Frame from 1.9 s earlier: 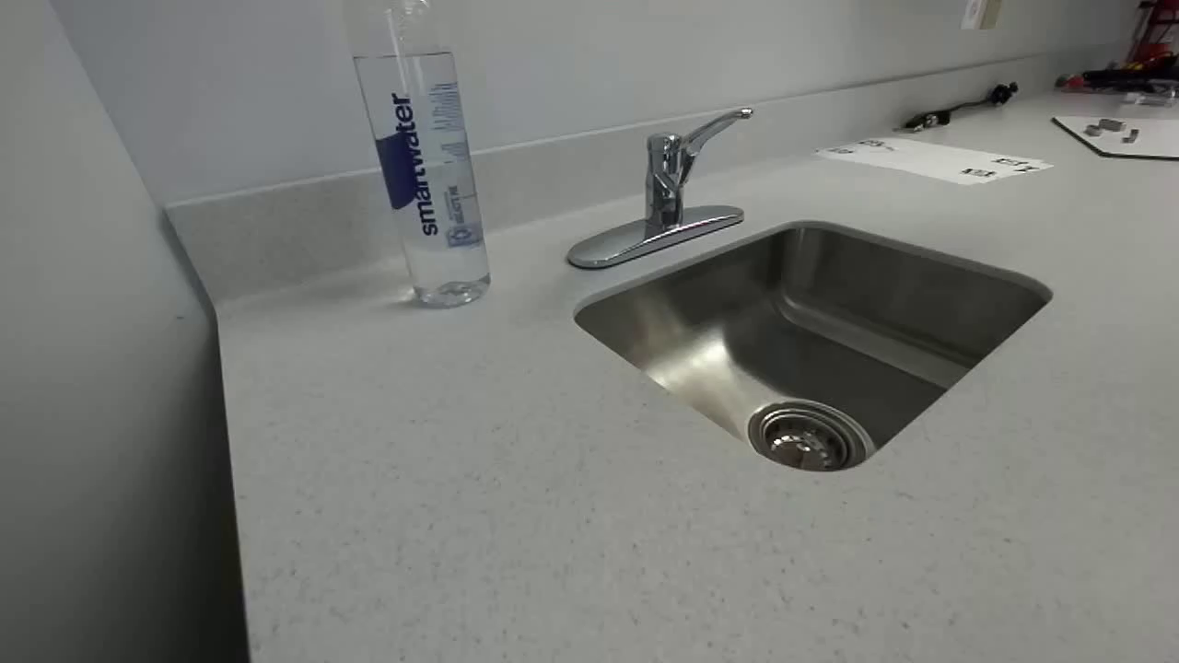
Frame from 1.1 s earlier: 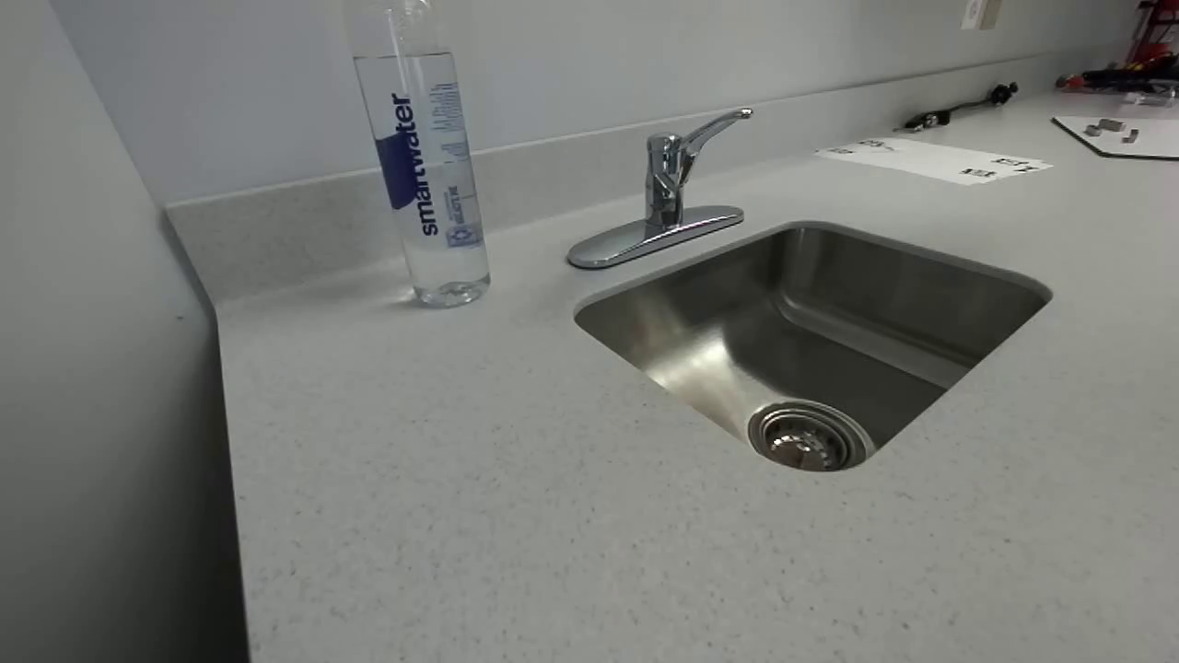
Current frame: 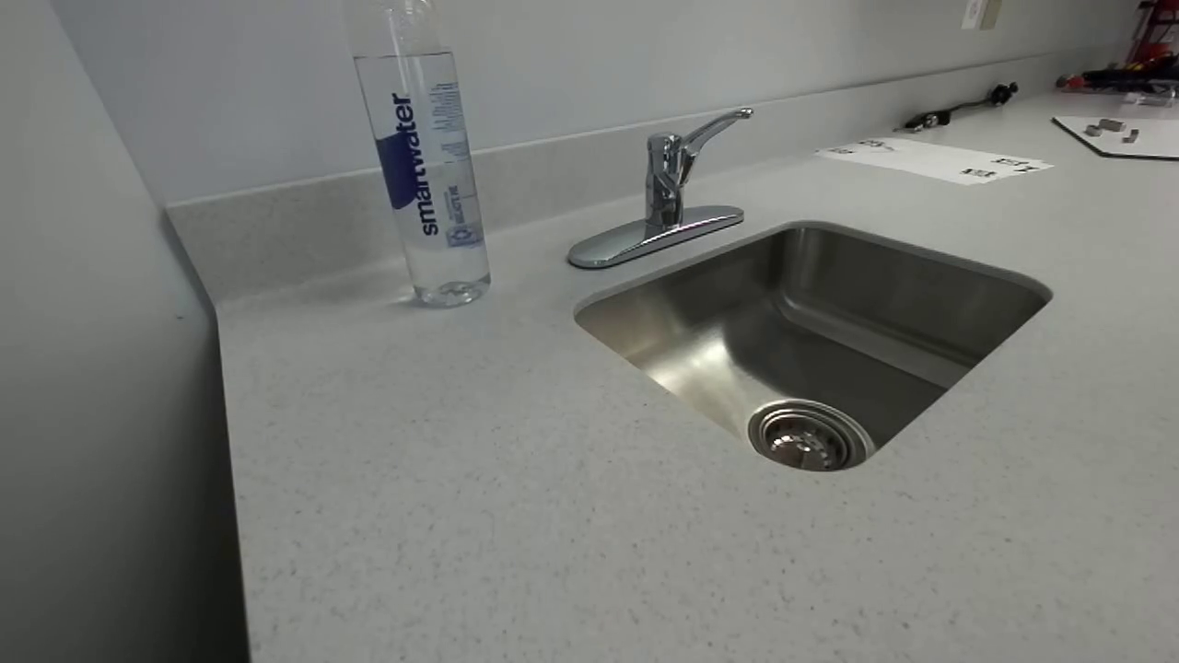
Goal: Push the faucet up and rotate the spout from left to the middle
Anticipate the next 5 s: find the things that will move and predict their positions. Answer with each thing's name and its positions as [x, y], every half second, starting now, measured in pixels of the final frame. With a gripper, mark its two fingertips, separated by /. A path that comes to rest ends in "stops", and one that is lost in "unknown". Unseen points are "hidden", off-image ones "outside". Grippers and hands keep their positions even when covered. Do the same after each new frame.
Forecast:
chrome faucet lever handle: [695, 142] [695, 142] [695, 142] [695, 142] [695, 142] [695, 142] [695, 142] [692, 140] [687, 138] [678, 134] [669, 129]
gripper: outside outside outside [979, 15]/[948, 6] [901, 52]/[867, 48] [857, 85]/[819, 87] [821, 111]/[780, 120] [802, 128]/[759, 140] [778, 118]/[731, 129] [762, 111]/[710, 120] [750, 113]/[694, 121]

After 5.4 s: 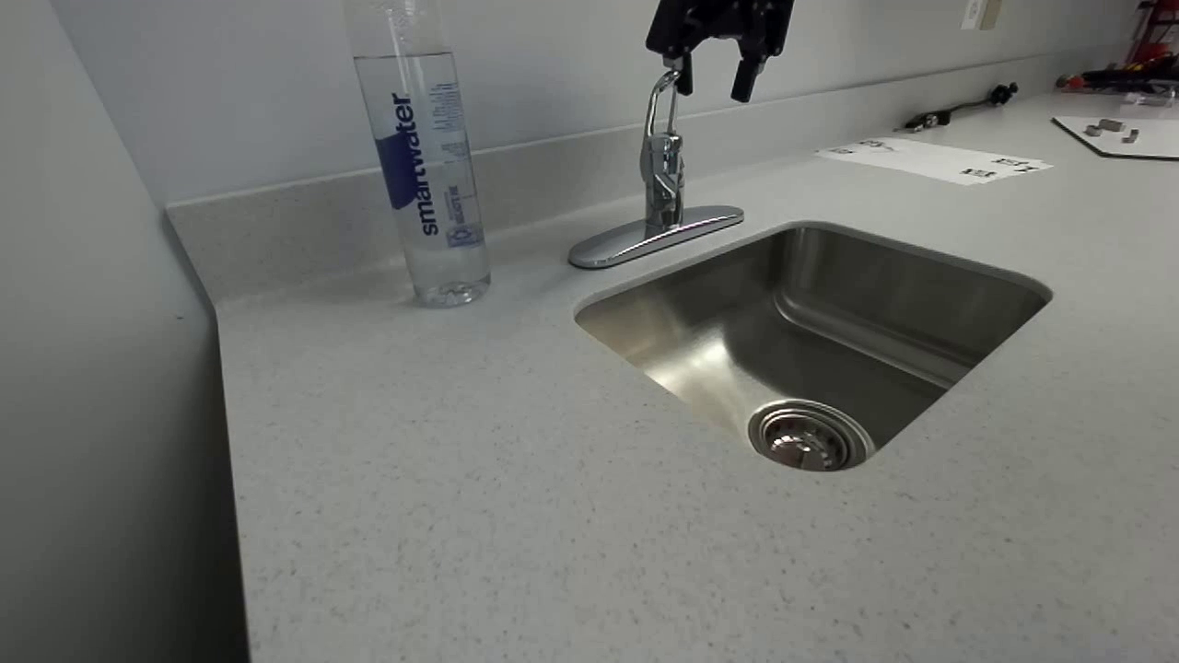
gripper: [738, 102]/[678, 108] [718, 77]/[656, 78] [717, 39]/[653, 32] outside outside [722, 57]/[655, 33] [724, 97]/[657, 79] [718, 145]/[651, 135] [717, 145]/[649, 134] [695, 151]/[626, 141] [692, 170]/[624, 163]

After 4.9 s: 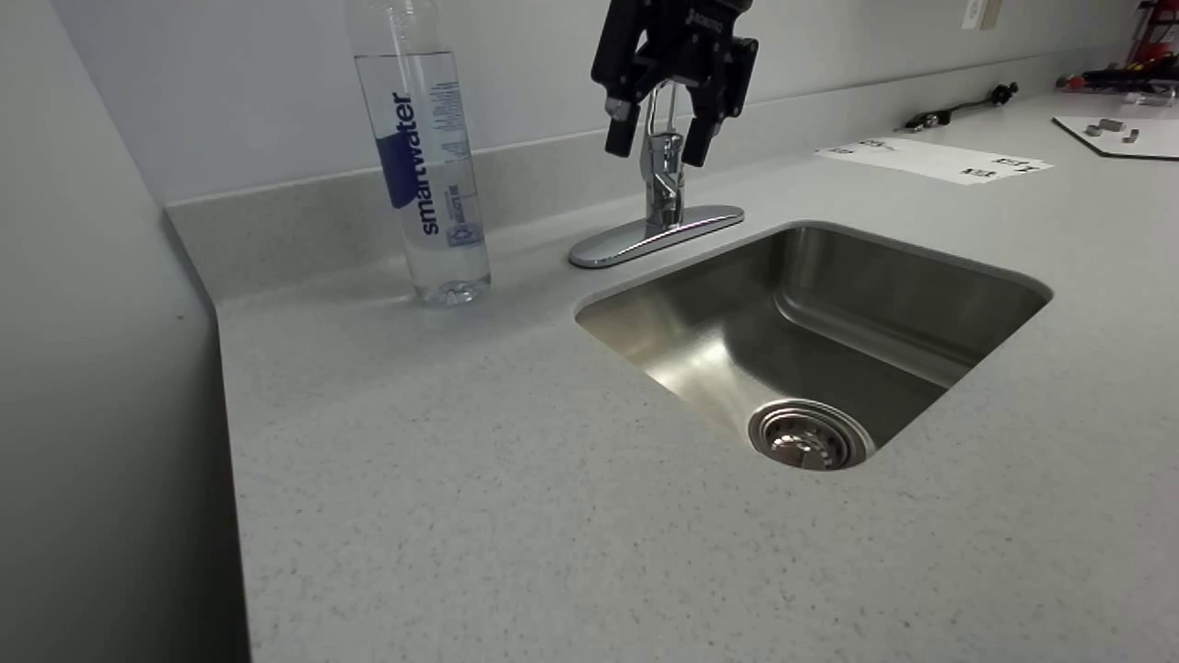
chrome faucet spout: [667, 171] [670, 169] [694, 163] [731, 158] [748, 155] [766, 151] stops
gripper: [690, 166]/[621, 158] [705, 168]/[638, 164] [740, 162]/[676, 159] [786, 160]/[725, 158] [829, 155]/[770, 155] [853, 151]/[795, 152] [852, 130]/[800, 129] [864, 24]/[821, 4] outside outside outside

